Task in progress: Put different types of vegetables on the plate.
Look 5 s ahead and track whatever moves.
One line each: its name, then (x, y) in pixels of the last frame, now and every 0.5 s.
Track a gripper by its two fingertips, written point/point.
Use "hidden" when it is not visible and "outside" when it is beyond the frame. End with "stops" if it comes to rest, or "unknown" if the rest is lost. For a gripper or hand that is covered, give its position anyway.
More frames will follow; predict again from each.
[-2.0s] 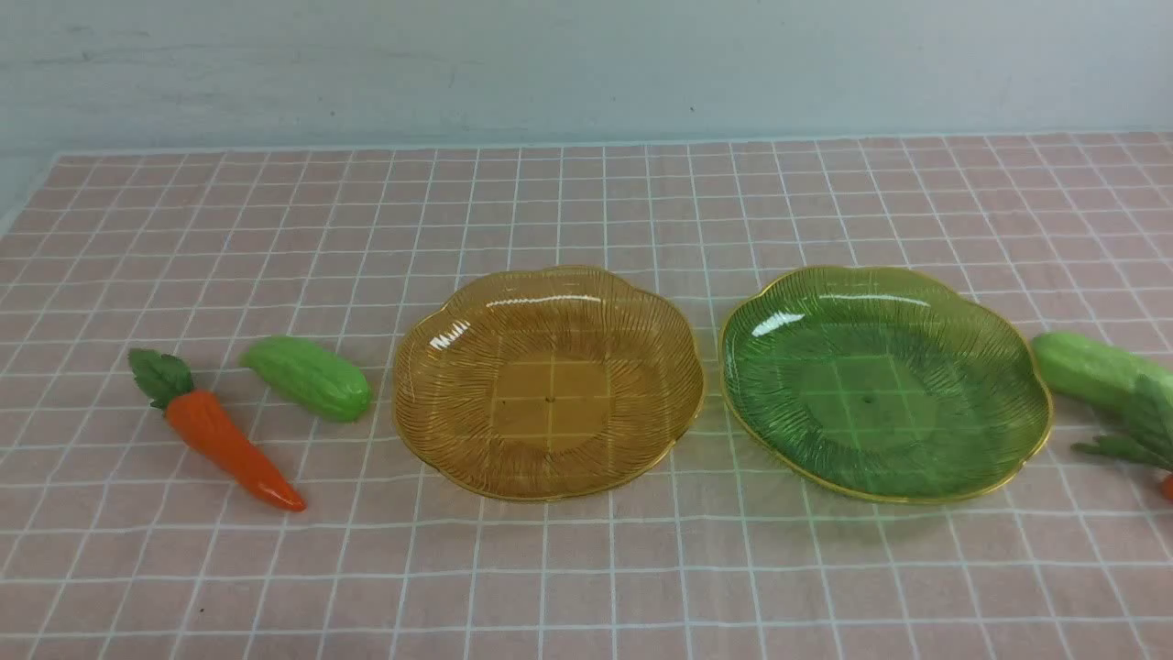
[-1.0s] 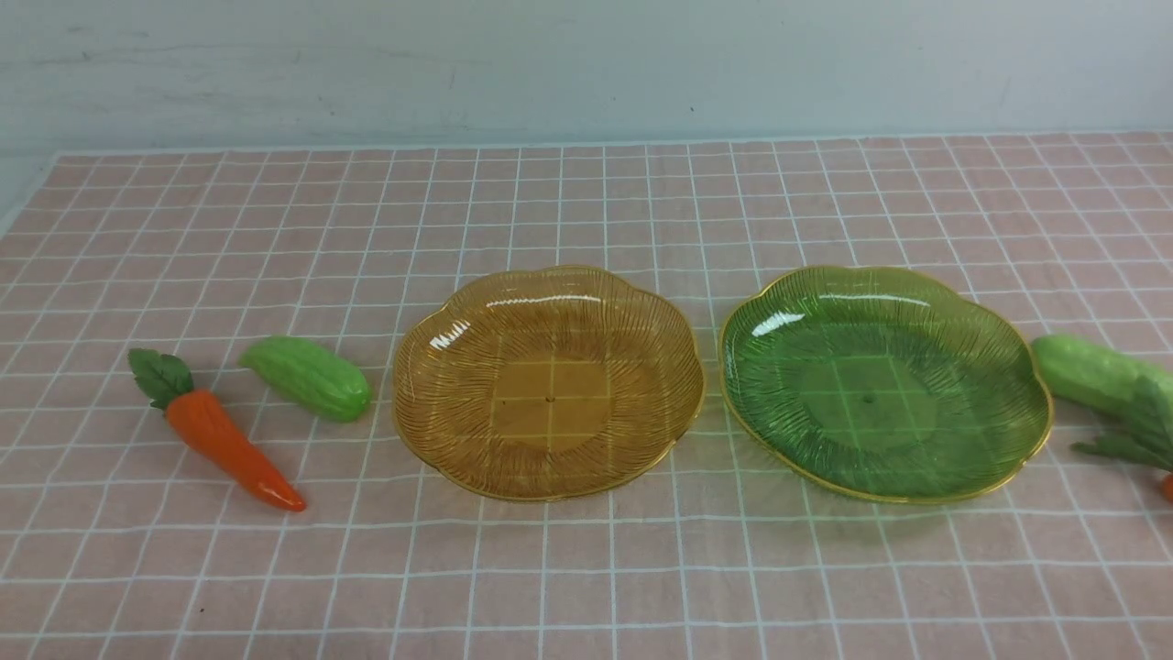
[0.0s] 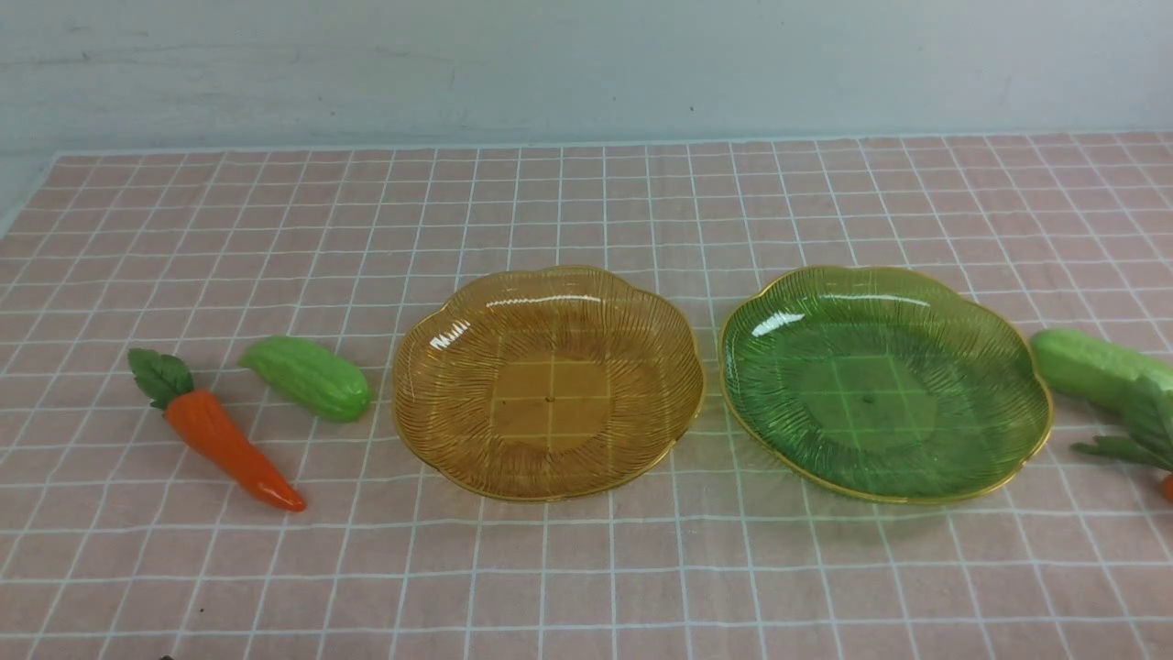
orange carrot with leaves: (1158, 455) (1158, 455) (1158, 455) (1158, 455) (1158, 455) (1119, 375) (1079, 296) (941, 330) (860, 374) (872, 363) (880, 372)
left gripper: outside (198, 636)/(169, 616) (216, 641)/(191, 622) (233, 646)/(213, 628) (251, 651)/(235, 634) (252, 649)/(235, 631) stops
right gripper: outside outside outside outside outside outside (1026, 277)/(1037, 202) (945, 304)/(952, 238) (999, 350)/(978, 306) (1066, 392)/(1038, 367) (1064, 397)/(1105, 371)

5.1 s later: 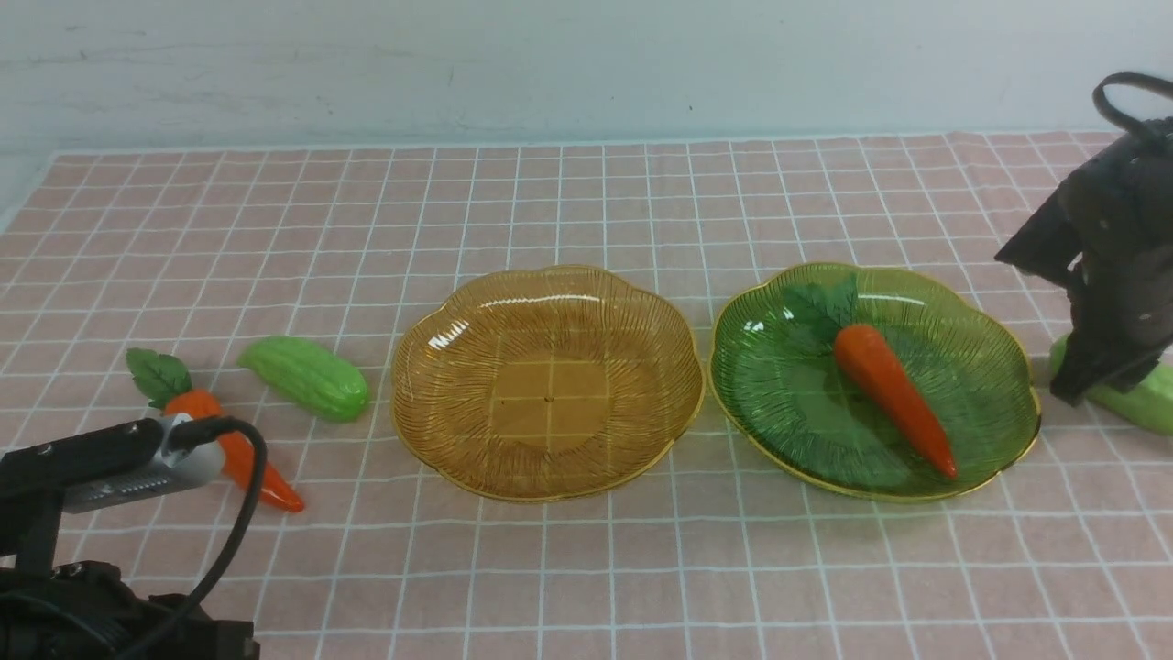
orange carrot with leaves: (216, 433) (216, 433) (216, 433) (216, 433) (216, 433) (221, 432) (247, 391) (515, 341) (726, 342) (797, 372) (816, 379)
green gourd: (1123, 385) (1131, 392) (919, 345) (693, 344) (521, 404) (493, 424) (506, 413) stops
left gripper: (257, 645)/(235, 623) (257, 645)/(235, 623) (255, 645)/(241, 610) (222, 596)/(214, 543) (189, 503)/(205, 429) (222, 478)/(278, 392) (235, 446)/(293, 397) (482, 390)/(535, 375) (535, 315)/(586, 314) (351, 225)/(401, 238) (268, 303)/(332, 293)
right gripper: (1063, 398)/(1118, 372) (1041, 387)/(1096, 396) (865, 338)/(890, 304) (691, 325)/(689, 265) (630, 319)/(605, 265) (686, 270)/(648, 223) (696, 237)/(655, 192) outside outside outside outside

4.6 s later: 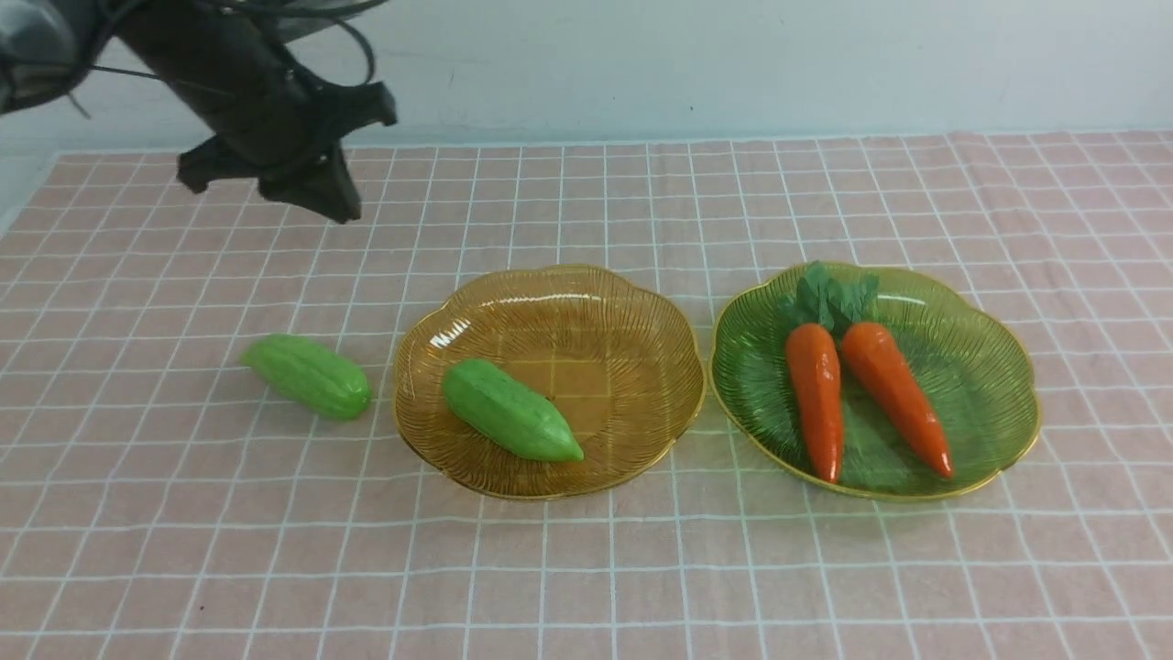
green gourd: (310, 376) (310, 376) (304, 358) (305, 340) (394, 346) (483, 352) (566, 358) stops
left gripper: (302, 202)/(352, 218) (256, 339)/(324, 320) (265, 368)/(330, 347) (288, 377)/(344, 359) (376, 342)/(419, 329) (464, 306)/(494, 299) (545, 267)/(563, 265) (496, 156)/(512, 152) (429, 106)/(445, 102) (364, 135)/(380, 130) (235, 320)/(245, 299)

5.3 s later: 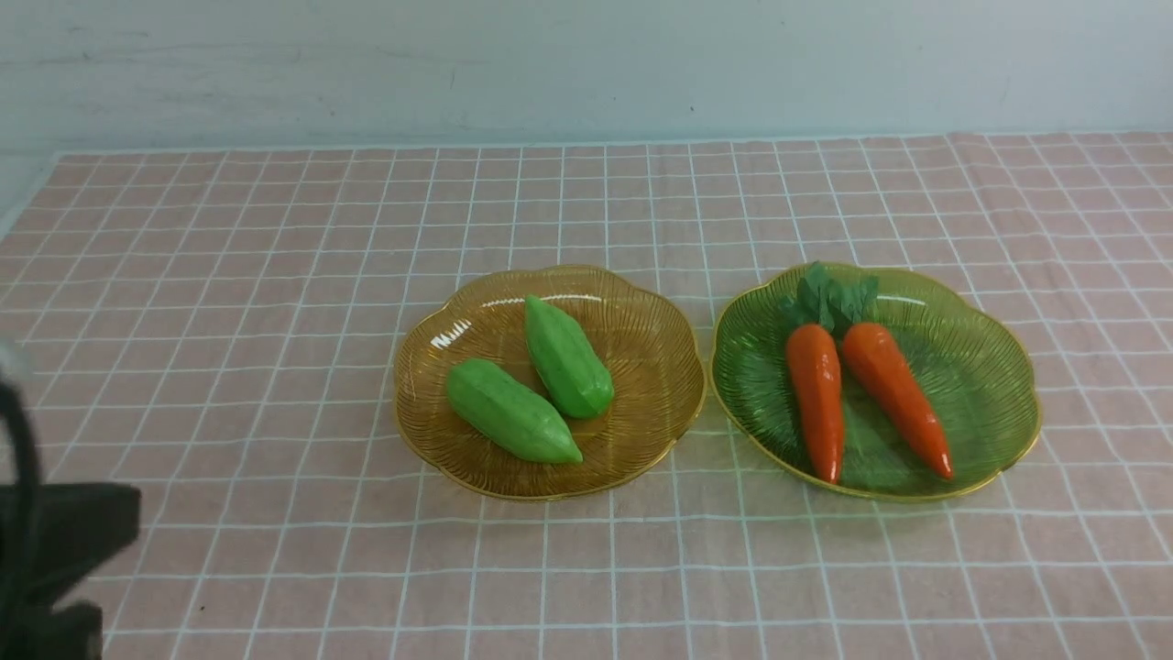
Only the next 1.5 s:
left gripper: (134, 528)/(137, 490) (155, 567)/(136, 535) (191, 642)/(180, 616) outside

